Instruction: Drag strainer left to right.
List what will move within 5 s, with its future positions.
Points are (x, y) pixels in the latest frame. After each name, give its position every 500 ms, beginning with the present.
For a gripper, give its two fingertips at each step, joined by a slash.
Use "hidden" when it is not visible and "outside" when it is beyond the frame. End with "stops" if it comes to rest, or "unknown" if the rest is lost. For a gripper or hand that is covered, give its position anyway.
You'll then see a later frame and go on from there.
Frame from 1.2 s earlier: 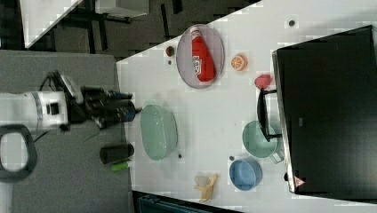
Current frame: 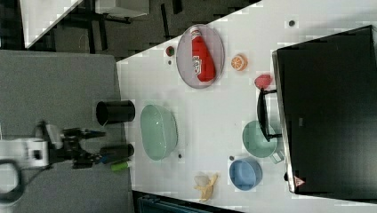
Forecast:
green oval strainer: (158, 132) (158, 132) (159, 132) (160, 133) (162, 130) (165, 127) (175, 125) (186, 124) (197, 122) (215, 124) (226, 125)
black two-finger gripper: (106, 134)/(110, 156) (135, 143)/(140, 163) (148, 132)/(151, 151) (162, 128)/(164, 147) (167, 123)/(169, 143) (169, 119)/(171, 139) (180, 117)/(182, 137) (191, 115)/(193, 136) (203, 113)/(205, 134) (226, 114)/(226, 137) (224, 117)/(226, 142)

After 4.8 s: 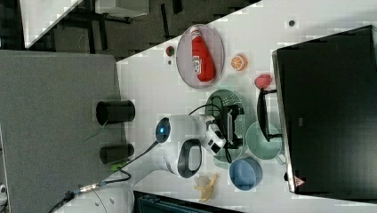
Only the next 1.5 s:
black two-finger gripper: (240, 116)/(240, 139) (200, 120)/(205, 145) (160, 124)/(170, 150) (124, 127)/(140, 155)

